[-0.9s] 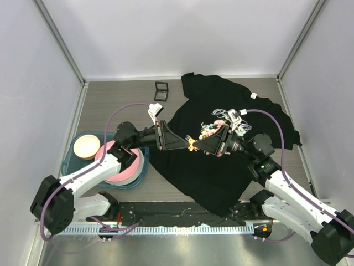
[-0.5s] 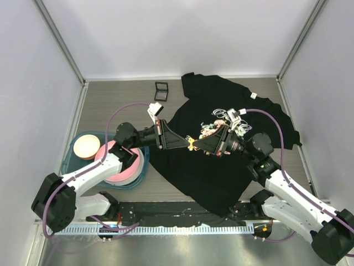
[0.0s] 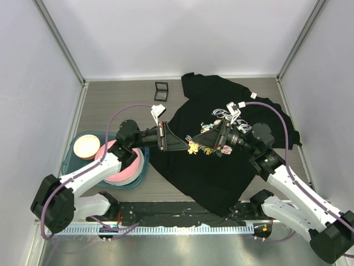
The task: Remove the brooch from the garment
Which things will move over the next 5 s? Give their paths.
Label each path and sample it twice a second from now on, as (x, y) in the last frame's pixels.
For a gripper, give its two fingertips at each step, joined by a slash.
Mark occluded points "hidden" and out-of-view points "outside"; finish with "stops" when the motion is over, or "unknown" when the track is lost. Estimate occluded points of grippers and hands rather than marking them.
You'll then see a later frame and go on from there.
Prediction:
gold brooch: (193, 147) (193, 149) (193, 150) (193, 152) (192, 153) (192, 152) (190, 150) (190, 147) (181, 125) hidden hidden
robot's left gripper: (189, 146)/(189, 146) (190, 146)/(190, 146) (190, 147)/(190, 147) (190, 149)/(190, 149) (189, 149)/(189, 149) (189, 148)/(189, 148) (188, 147)/(188, 147) (187, 146)/(187, 146) (179, 124)/(179, 124) (163, 112)/(163, 112) (161, 95)/(161, 95)
robot's right gripper: (193, 138)/(194, 137) (192, 144)/(194, 143) (191, 144)/(193, 143) (192, 146)/(192, 145) (192, 147)/(192, 147) (192, 146)/(193, 146) (188, 145)/(189, 144) (186, 148)/(191, 144) (200, 140)/(211, 139) (208, 138)/(219, 139) (211, 136)/(222, 138)

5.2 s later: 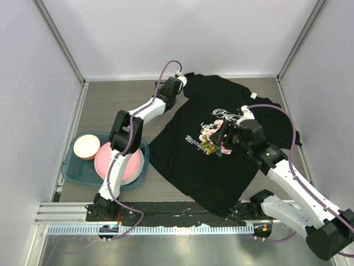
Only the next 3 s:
robot's left gripper: (162, 94)/(162, 94) (163, 91)/(163, 91) (162, 91)/(162, 91) (161, 92)/(161, 92) (160, 91)/(164, 95) (163, 90)/(171, 95) unknown
robot's right gripper: (211, 137)/(222, 139) (213, 137)/(223, 139) (213, 138)/(223, 140) (212, 138)/(222, 140) (212, 138)/(221, 140) (216, 138)/(230, 141) unknown

